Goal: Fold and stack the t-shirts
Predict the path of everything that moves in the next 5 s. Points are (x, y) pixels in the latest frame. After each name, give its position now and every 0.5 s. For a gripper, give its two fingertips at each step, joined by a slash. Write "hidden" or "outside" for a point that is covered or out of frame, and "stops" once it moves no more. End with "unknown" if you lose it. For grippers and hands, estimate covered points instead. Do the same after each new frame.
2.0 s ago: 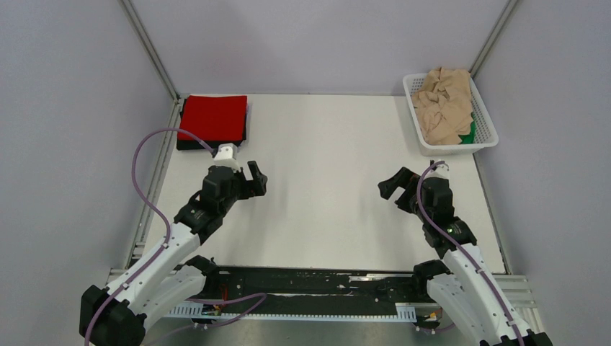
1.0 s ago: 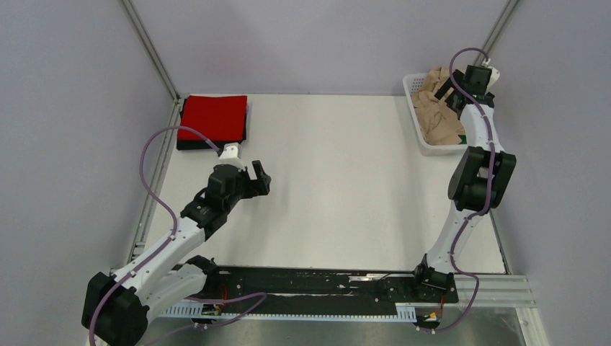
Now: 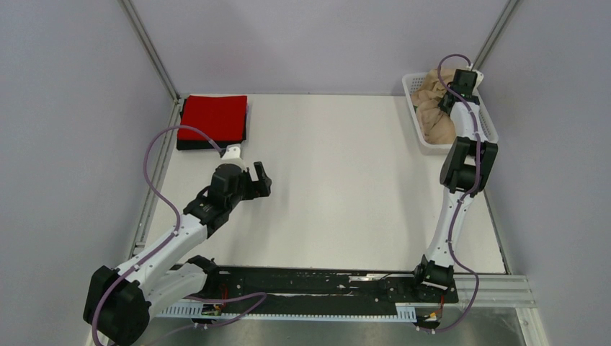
beige t-shirt: (443, 105) (436, 77) (364, 118) (320, 177) (322, 190) (326, 190) (326, 190) (326, 190) (322, 187) (320, 185) (322, 179)
robot's left gripper: (245, 183)/(270, 180) (245, 178)/(269, 175) (239, 178)/(264, 174) (215, 195)/(240, 181) (228, 203)/(253, 192) (247, 221)/(271, 213) (275, 215)/(286, 211) (283, 215)/(283, 215) (274, 208)/(274, 208) (271, 207)/(271, 207) (258, 162)/(258, 162)
robot's right gripper: (449, 109)/(450, 109) (474, 42)/(475, 42) (403, 28)/(404, 28) (336, 124)/(337, 123) (359, 177)/(385, 178) (387, 165)/(414, 178) (384, 201)/(406, 218) (378, 219)/(397, 237) (364, 215)/(375, 226) (363, 215)/(364, 215) (386, 165)/(387, 165)

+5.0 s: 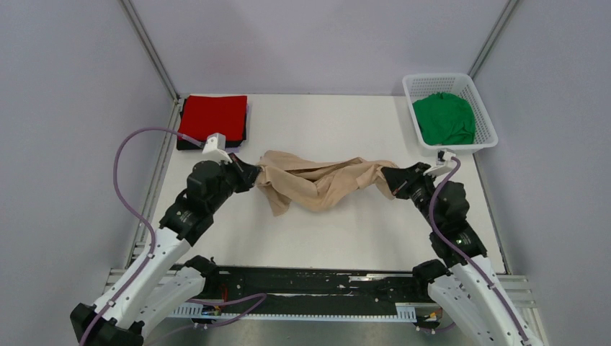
beige t-shirt: (323, 181) (316, 157) (315, 191) (320, 198) (325, 203) (328, 203) (330, 198) (315, 188) (310, 188) (304, 187) (319, 177)
robot's left gripper: (260, 168)/(260, 168) (187, 119)/(187, 119) (107, 129)/(107, 129) (198, 79)/(198, 79) (228, 130)/(248, 120) (257, 147)/(280, 139) (286, 218)/(309, 213) (277, 155)/(296, 143) (268, 158)/(290, 152) (262, 213)/(285, 208) (268, 184)/(290, 174)
robot's right gripper: (383, 169)/(384, 169) (438, 134)/(439, 134) (496, 161)/(498, 160) (423, 87)/(424, 87) (378, 127)/(398, 136) (362, 144)/(386, 153) (357, 185)/(380, 195) (303, 220)/(324, 221) (315, 211)/(338, 210) (343, 202)/(368, 209) (370, 188)/(389, 204)

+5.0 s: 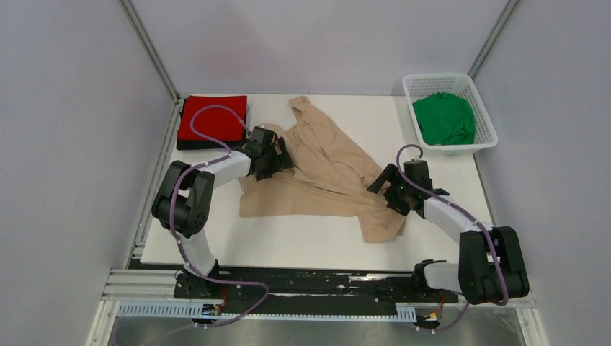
robot's left gripper: (271, 175)/(292, 166) (262, 177)/(285, 169) (247, 210)/(270, 201) (259, 199)/(281, 190) (260, 194)/(282, 184) (258, 193)/(280, 184) (257, 193)/(279, 184) (243, 200)/(266, 189) (225, 221)/(248, 208) (229, 211)/(246, 201) (238, 199)/(254, 190)
robot's right gripper: (369, 189)/(389, 204) (366, 179)/(387, 192) (377, 201)/(397, 217) (368, 202)/(388, 218) (361, 175)/(382, 190) (392, 204)/(412, 221) (383, 213)/(389, 219) (389, 216)/(390, 216) stops

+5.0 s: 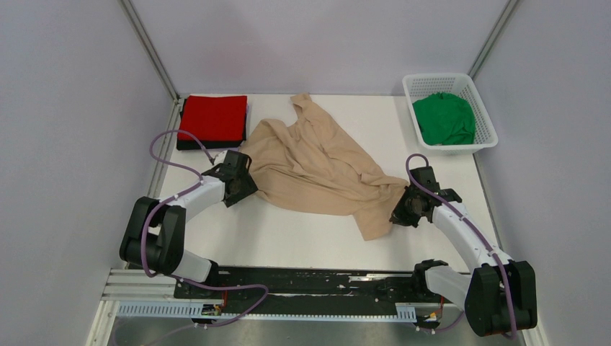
beige t-shirt: (320, 171) (320, 171) (320, 171) (320, 171) (330, 152) (330, 151) (329, 215) (321, 221) stops
robot's left gripper: (237, 200)/(253, 191) (240, 198)/(256, 188) (237, 203)/(252, 191) (248, 195)/(249, 193) (243, 174)/(243, 174) (186, 102)/(186, 102) (119, 100)/(119, 100) (221, 111)/(221, 111) (224, 132)/(247, 121) (248, 167)/(271, 158) (249, 189)/(272, 181)
robot's right gripper: (391, 219)/(392, 220) (392, 219)/(393, 220) (392, 218)/(392, 218) (392, 218)/(392, 218) (402, 189)/(403, 190) (476, 125)/(477, 125) (556, 136)/(557, 136) (420, 116)/(421, 117) (372, 125)/(396, 136) (364, 159)/(387, 171) (355, 142)/(376, 154)

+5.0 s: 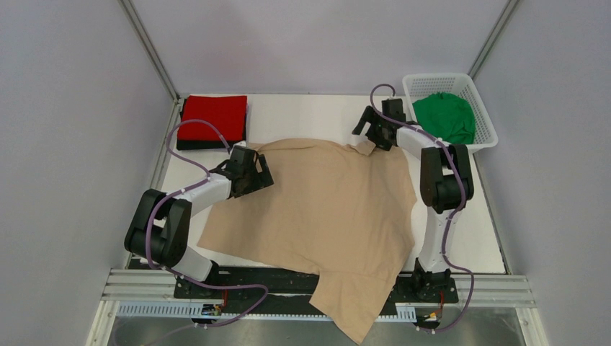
beige t-shirt: (319, 219) (320, 216) (320, 216) (320, 215) (321, 213) (321, 212) (321, 212) (319, 207) (319, 203) (318, 203) (318, 196)
robot's left gripper: (248, 190)/(271, 182) (247, 190)/(269, 181) (255, 180)/(277, 170) (255, 187)/(276, 178) (252, 187)/(274, 178) (252, 173)/(274, 163) (256, 165)/(277, 155) (257, 139)/(277, 128) (255, 101)/(275, 91) (254, 137)/(278, 130) (258, 179)/(280, 172)
robot's right gripper: (356, 132)/(376, 144) (360, 102)/(379, 114) (353, 132)/(375, 141) (354, 126)/(375, 135) (366, 106)/(387, 116) (358, 118)/(383, 124) (355, 186)/(378, 195) (355, 187)/(379, 197) (361, 190)/(385, 200) (366, 183)/(391, 193) (371, 175)/(396, 186)

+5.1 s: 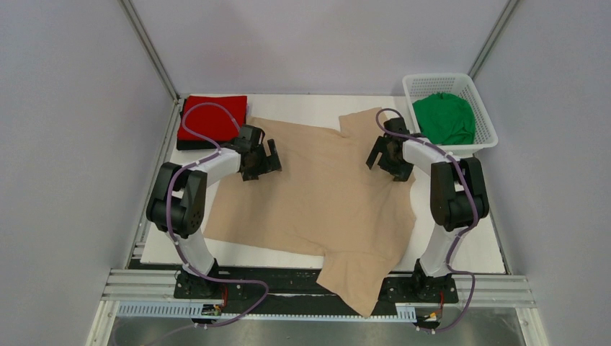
beige t-shirt: (318, 194) (324, 178) (324, 178) (324, 178) (324, 178) (326, 178) (326, 178) (326, 178) (325, 179) stops
robot's left gripper: (258, 177)/(280, 169) (259, 162)/(280, 153) (224, 191)/(249, 177) (214, 237)/(230, 219) (224, 232)/(233, 221) (227, 215)/(227, 214) (228, 214)/(228, 214) (228, 217)/(228, 217) (225, 217)/(225, 217) (221, 233)/(221, 233) (232, 206)/(232, 206)
robot's right gripper: (373, 168)/(397, 179) (376, 147)/(399, 157) (385, 155)/(409, 168) (380, 168)/(403, 182) (381, 167)/(404, 181) (387, 172)/(411, 186) (351, 233)/(375, 234) (363, 273)/(377, 274) (373, 271)/(374, 271) (378, 273)/(379, 274) (373, 211)/(374, 212)

